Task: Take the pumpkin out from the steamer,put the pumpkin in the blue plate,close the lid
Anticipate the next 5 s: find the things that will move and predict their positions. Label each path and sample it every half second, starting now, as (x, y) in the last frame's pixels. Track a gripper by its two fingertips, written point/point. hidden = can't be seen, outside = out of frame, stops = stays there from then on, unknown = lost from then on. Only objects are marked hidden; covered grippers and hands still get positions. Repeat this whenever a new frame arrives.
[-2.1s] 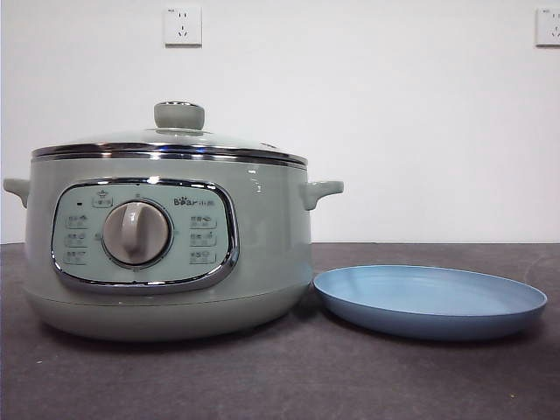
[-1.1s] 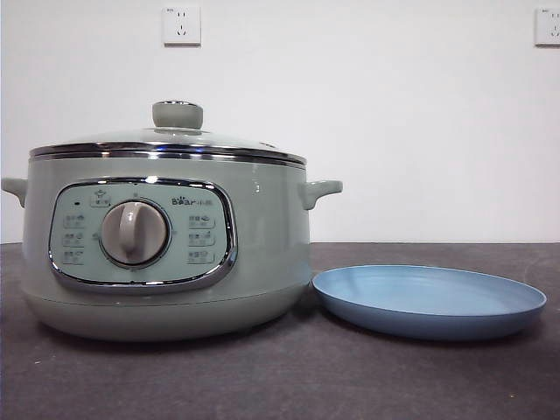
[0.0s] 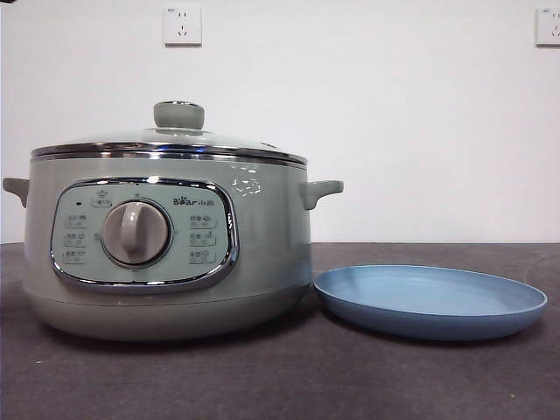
glass lid with knob: (170, 140) (170, 140) (170, 140) (170, 140) (170, 140) (170, 140) (169, 139) (164, 119) (143, 23) hidden hidden
left gripper: (11, 1)/(11, 0) (27, 0)/(27, 0) (45, 17)/(62, 0) (99, 45)/(138, 23) (151, 103)/(203, 78) (160, 127)/(215, 112) (160, 126)/(200, 120) (156, 121)/(196, 115) outside outside outside
right gripper: outside outside outside outside outside outside outside outside (481, 0)/(508, 19) (345, 0)/(382, 44) (213, 21)/(276, 64)

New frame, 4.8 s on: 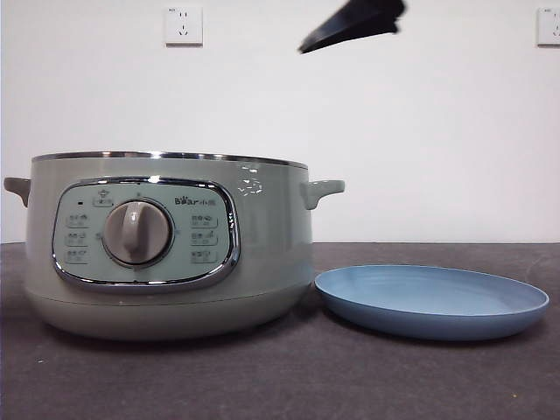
glass lid with knob: hidden hidden hidden (49, 0) hidden hidden hidden (108, 0) (113, 1) (109, 22) (131, 80)
orange pumpkin: hidden hidden hidden (206, 111) (385, 63) (454, 144) (435, 251) (434, 278) stops
right gripper: (249, 0)/(299, 51) (151, 59)/(238, 90) (145, 194)/(221, 211) (161, 129)/(236, 138) (345, 69)/(421, 50) (412, 151)/(489, 130) (393, 256)/(469, 242) (387, 283)/(471, 269) (385, 234)/(475, 232) (405, 48)/(494, 68) (437, 11)/(515, 25)

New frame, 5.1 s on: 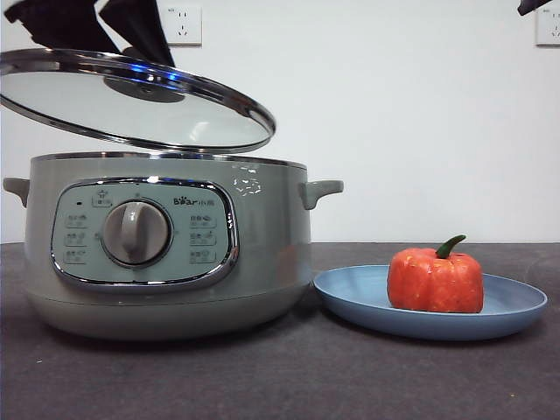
glass lid with knob: (137, 97) (151, 118) (168, 137) (171, 140) stops
left gripper: (134, 76)/(173, 72) (151, 99)/(190, 98) (161, 124)/(202, 120) (159, 128)/(207, 124) (153, 128)/(212, 124) (97, 70)/(148, 56) outside (24, 39)/(32, 32) outside outside outside
right gripper: (446, 0)/(521, 13) (446, 0)/(520, 13) (446, 0)/(521, 13) (448, 0)/(522, 15) (451, 0)/(525, 18) (464, 7)/(538, 28) outside (532, 29)/(536, 36) (537, 42)/(541, 49) stops

